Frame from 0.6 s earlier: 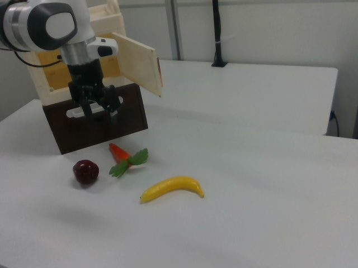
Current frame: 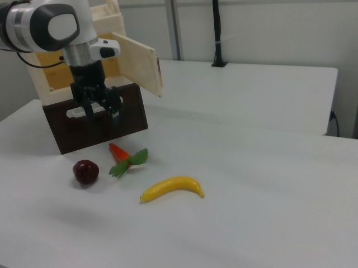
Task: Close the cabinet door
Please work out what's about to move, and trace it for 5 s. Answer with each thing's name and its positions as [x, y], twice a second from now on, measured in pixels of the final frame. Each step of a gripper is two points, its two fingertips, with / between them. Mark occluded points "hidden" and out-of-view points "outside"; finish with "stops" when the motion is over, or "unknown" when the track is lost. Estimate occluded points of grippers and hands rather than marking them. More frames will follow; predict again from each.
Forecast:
cream cabinet door with orange handle: [138, 63] [138, 63] [138, 63] [138, 63] [138, 63] [138, 63] [131, 65] [122, 68] [110, 69] [85, 67] [81, 63]
gripper: [116, 124]/[93, 119] [111, 127]/[100, 124] [109, 125]/[109, 125] [128, 89]/[128, 89] [145, 43]/[144, 43] [156, 42]/[156, 42] [152, 41]/[152, 41] [141, 50]/[141, 50] [113, 54]/[113, 54] [78, 55]/[77, 54] [63, 55]/[63, 55]

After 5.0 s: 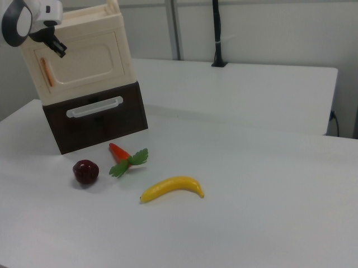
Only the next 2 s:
gripper: [64, 55]/[64, 55] [76, 73]/[76, 72] [104, 107]/[104, 107] [107, 119]/[106, 119] [109, 120]/[97, 119]

